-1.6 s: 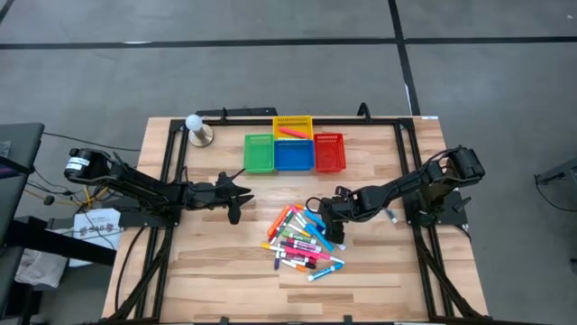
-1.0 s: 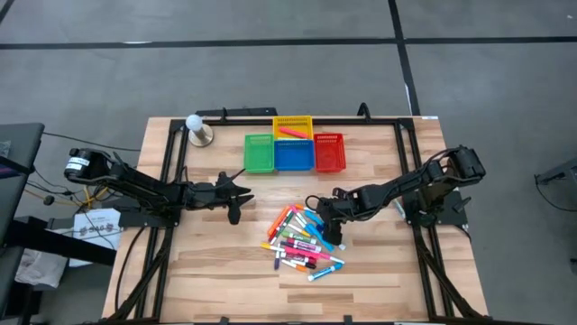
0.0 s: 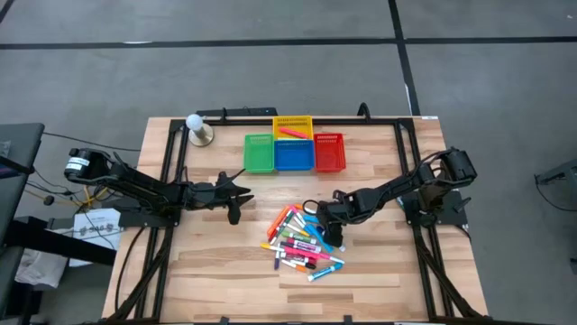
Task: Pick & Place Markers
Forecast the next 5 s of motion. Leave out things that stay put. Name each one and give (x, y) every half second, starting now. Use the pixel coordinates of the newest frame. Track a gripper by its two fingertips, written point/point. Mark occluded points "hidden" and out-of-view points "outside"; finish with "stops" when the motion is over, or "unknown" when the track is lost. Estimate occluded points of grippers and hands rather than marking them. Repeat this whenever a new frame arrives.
blue highlighter: (316, 219) (314, 210) (313, 201) (312, 191) (303, 163) (300, 141) (297, 118) (292, 109) (289, 120) (292, 129) (292, 136)
robot's right gripper: (327, 225)/(328, 217) (328, 221)/(328, 217) (328, 218)/(329, 214) (319, 197)/(321, 192) (306, 166)/(308, 163) (303, 151)/(305, 147) (306, 113)/(309, 110) (290, 115)/(292, 112) (296, 129)/(297, 126) (298, 132)/(299, 127) (300, 130)/(303, 123)

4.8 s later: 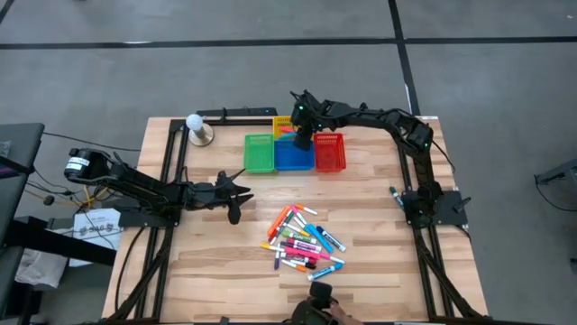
robot's right gripper: (298, 132)/(301, 126) (298, 132)/(301, 126) (310, 141)/(312, 134) (338, 171)/(342, 166) (327, 208)/(330, 203) (320, 233)/(322, 227) (324, 249)/(325, 243) (321, 247)/(323, 240) stops

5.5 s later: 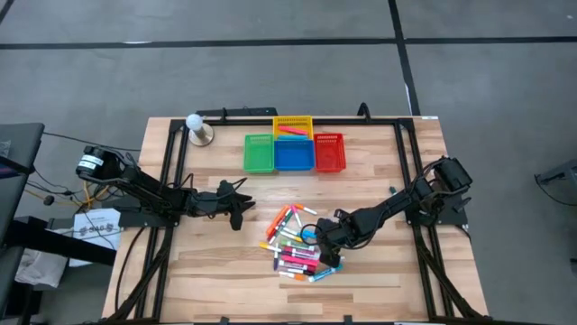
blue highlighter: (316, 237) (316, 237) (316, 233) (310, 221) (303, 212) (294, 176) (300, 117) (306, 97) (298, 107) (298, 112) (298, 116)
robot's right gripper: (325, 242)/(326, 239) (325, 241)/(326, 238) (324, 238)/(325, 234) (318, 227)/(319, 223) (313, 224)/(313, 219) (294, 178)/(295, 174) (302, 118)/(305, 115) (304, 108)/(306, 106) (298, 117)/(301, 114) (300, 123)/(302, 120) (301, 124)/(303, 121)

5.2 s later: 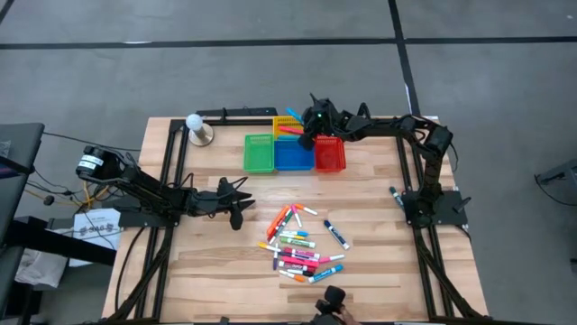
blue highlighter: (298, 117) (293, 133) stops
robot's left gripper: (253, 197)/(255, 201) (253, 197)/(255, 201) (253, 197)/(255, 201) (253, 196)/(255, 200) (264, 202)/(266, 207) (287, 215)/(288, 221) (282, 210)/(284, 216) stops
robot's right gripper: (301, 126)/(304, 122) (301, 129)/(305, 121) (307, 142)/(310, 134) (324, 191)/(325, 184) (332, 219)/(334, 214) (334, 227)/(336, 221) stops

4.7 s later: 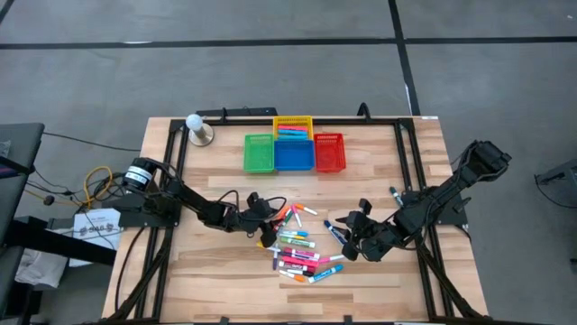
orange highlighter: (278, 218) (276, 217) (275, 216) (275, 216) (276, 215) (277, 212) (280, 215) (279, 229) (280, 213) (280, 196) (282, 173)
robot's left gripper: (280, 213)/(283, 220) (278, 211)/(281, 218) (278, 211)/(281, 218) (279, 212)/(281, 216) (280, 211)/(281, 215) (280, 208)/(282, 211) (285, 206)/(286, 212) (286, 233)/(285, 238) (288, 227)/(287, 232) (286, 195)/(287, 199) (288, 174)/(289, 178)
robot's right gripper: (333, 227)/(335, 221) (333, 227)/(335, 221) (333, 227)/(335, 221) (333, 227)/(335, 221) (333, 227)/(335, 221) (333, 227)/(335, 221) (330, 227)/(332, 221) (322, 245)/(322, 238) (317, 239)/(318, 232) (316, 237)/(317, 230) (316, 235)/(317, 228)

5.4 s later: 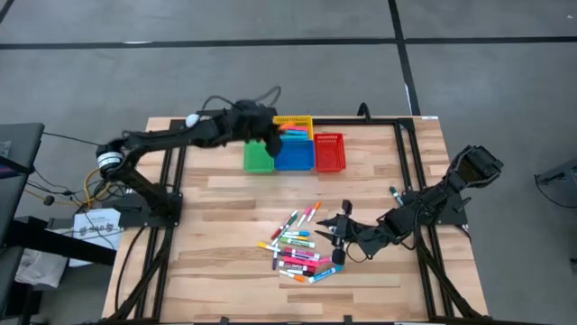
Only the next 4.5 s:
orange highlighter: (280, 128) (286, 127) (291, 126) (294, 126) (293, 129) stops
robot's left gripper: (281, 127)/(283, 130) (275, 115)/(277, 118) (296, 122)/(298, 125) (299, 118)/(300, 121) (298, 118)/(300, 121) (297, 117)/(300, 122) (295, 122)/(298, 127) (295, 136)/(297, 140) (281, 212)/(280, 218) (267, 237)/(265, 243)
robot's right gripper: (315, 229)/(316, 222) (316, 200)/(320, 195) (316, 196)/(320, 191) (317, 196)/(321, 191) (318, 196)/(321, 191) (317, 197)/(321, 192) (317, 197)/(321, 192) (317, 198)/(321, 193) (319, 221)/(321, 215) (320, 232)/(322, 226)

